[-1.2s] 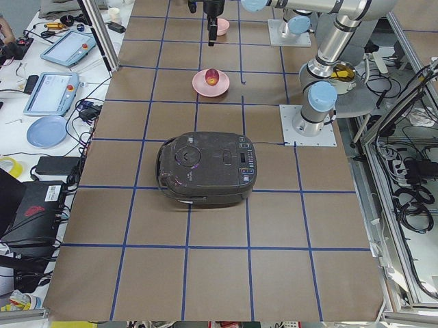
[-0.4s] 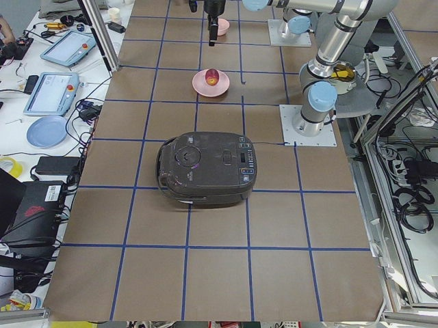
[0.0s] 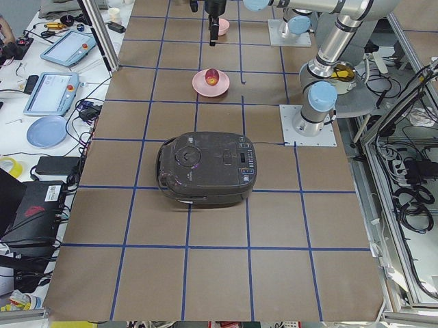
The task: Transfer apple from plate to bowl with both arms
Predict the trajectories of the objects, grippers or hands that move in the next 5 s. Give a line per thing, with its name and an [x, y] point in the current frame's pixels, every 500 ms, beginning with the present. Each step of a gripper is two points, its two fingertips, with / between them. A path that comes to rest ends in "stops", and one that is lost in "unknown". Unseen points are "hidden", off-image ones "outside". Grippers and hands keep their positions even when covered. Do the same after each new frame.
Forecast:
red apple: [212, 77] [212, 77] [212, 77] [212, 77] [212, 77] [212, 77] [212, 77] [212, 77] [212, 76] [211, 75] [211, 67]
robot's left gripper: [212, 47]/[211, 33] [213, 47]/[211, 33] [213, 47]/[211, 33] [212, 48]/[211, 33] [212, 48]/[211, 33] [211, 54]/[210, 40] [210, 65]/[207, 53] [211, 74]/[207, 63] [212, 82]/[210, 71] [212, 84]/[210, 75] [207, 74]/[205, 66]
robot's right gripper: outside outside outside outside outside [213, 7]/[212, 1] [217, 23]/[216, 16] [217, 26]/[218, 21] [217, 26]/[217, 25] [213, 30]/[213, 30] [215, 42]/[215, 42]

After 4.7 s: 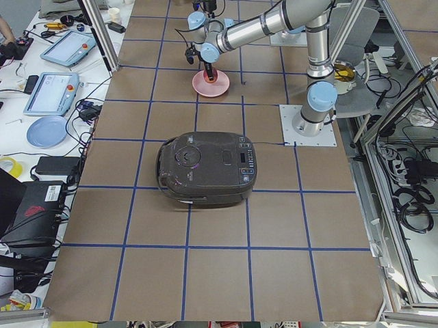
red apple: [211, 75] [210, 62] [210, 49] [214, 47] [217, 45] [218, 48] stops
robot's left gripper: [211, 81]/[209, 74] [208, 68]/[205, 60] [213, 54]/[207, 45] [217, 46]/[209, 38] [222, 48]/[215, 41] [222, 54]/[216, 46] [220, 51]/[212, 39] [217, 33]/[209, 21] [224, 21]/[220, 7] [210, 33]/[211, 19] [206, 44]/[207, 30]
robot's right gripper: [214, 35]/[214, 35] [217, 45]/[217, 45] [219, 49]/[219, 49] [214, 45]/[213, 41] [210, 32]/[209, 24] [203, 11]/[202, 2] outside outside stops

